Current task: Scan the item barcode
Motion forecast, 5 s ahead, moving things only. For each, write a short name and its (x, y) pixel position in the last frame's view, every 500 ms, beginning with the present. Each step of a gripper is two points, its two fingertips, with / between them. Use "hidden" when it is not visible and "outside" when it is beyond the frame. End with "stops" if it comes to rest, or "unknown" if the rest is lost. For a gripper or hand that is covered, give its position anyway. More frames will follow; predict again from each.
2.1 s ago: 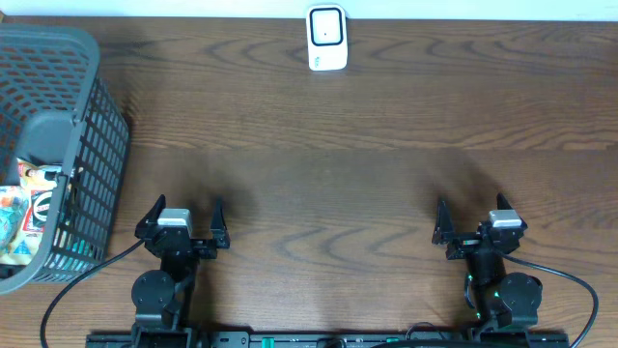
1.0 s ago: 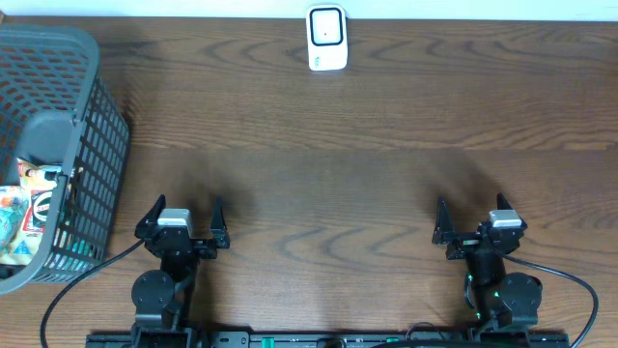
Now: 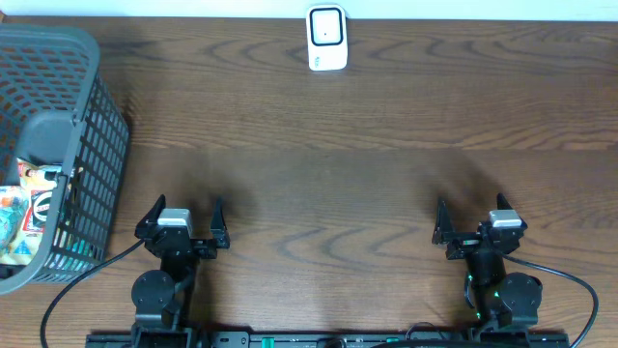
robot's left gripper: (166, 196)/(218, 199) (166, 196)/(218, 199) (166, 196)/(218, 199) (189, 185)/(240, 202) (179, 168)/(239, 199) (182, 89)/(240, 117) (10, 78)/(84, 64) outside outside outside outside

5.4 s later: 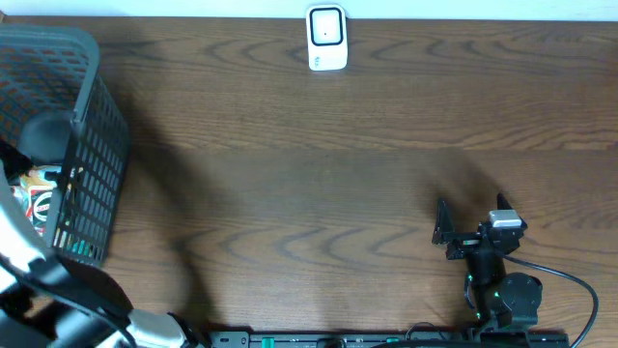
teal wipes packet: hidden hidden hidden hidden hidden hidden hidden hidden (1, 75) (208, 67) (327, 110)
robot's left gripper: outside/(5, 178) outside/(16, 195) outside/(16, 197) outside/(12, 191) outside/(10, 189) outside/(18, 192) (12, 219)/(14, 217) outside (3, 67)/(4, 63) (236, 41)/(239, 40) (340, 107)/(349, 107)

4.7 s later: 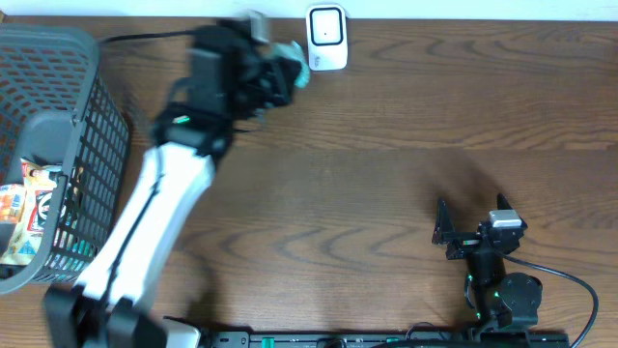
teal wipes packet: (291, 64) (351, 141) (363, 157) stops
robot's left gripper: (296, 66)/(300, 66) (349, 119)/(367, 121) (310, 64)/(337, 66) (59, 82)/(94, 55) outside/(1, 174) (18, 233)/(40, 198) (22, 214)/(59, 184) (20, 206)/(65, 185) (33, 206)/(79, 192) (43, 214)/(88, 203) (23, 221)/(64, 210)

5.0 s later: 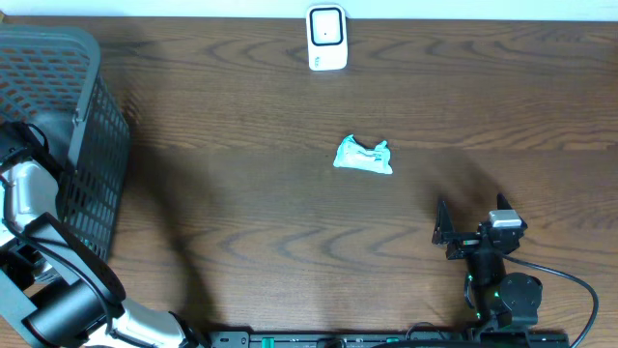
robot's left gripper: (23, 221)/(64, 210) (25, 221)/(57, 211) (21, 218)/(48, 208) (28, 212)/(48, 204) (35, 210)/(61, 200) (34, 217)/(62, 206) (34, 220)/(59, 211) (36, 223)/(62, 215) (30, 222)/(49, 217) (18, 216)/(40, 208) (20, 215)/(56, 200)

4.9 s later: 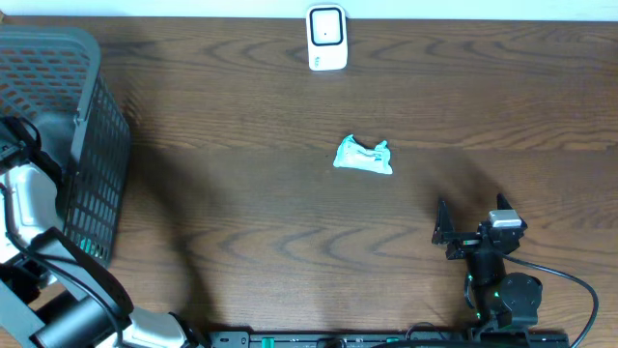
dark packet with white ring label: hidden hidden (41, 201) (39, 199) (33, 191) (5, 141) hidden hidden hidden (93, 166) (93, 166)
robot's left gripper: (16, 216)/(53, 202) (7, 227)/(45, 205) (17, 228)/(50, 202) (25, 227)/(53, 204) (8, 217)/(37, 193) outside (109, 46)/(135, 36) (129, 49)/(161, 39) outside/(1, 112) (18, 221)/(57, 196) (33, 229)/(74, 209)

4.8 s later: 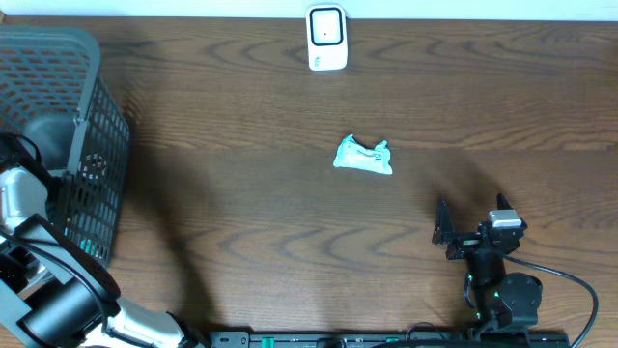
yellow snack bag: hidden hidden hidden (24, 189) (6, 154) (85, 66) (213, 76) (275, 128) (297, 132) (310, 135) (310, 135)
robot's left gripper: (33, 230)/(74, 209) (33, 228)/(75, 210) (29, 226)/(53, 217) (32, 210)/(34, 208) outside (100, 60)/(103, 59) (229, 85)/(231, 84) (281, 130)/(283, 128) (294, 136)/(311, 122) (263, 85)/(284, 72) (9, 119)/(30, 86)

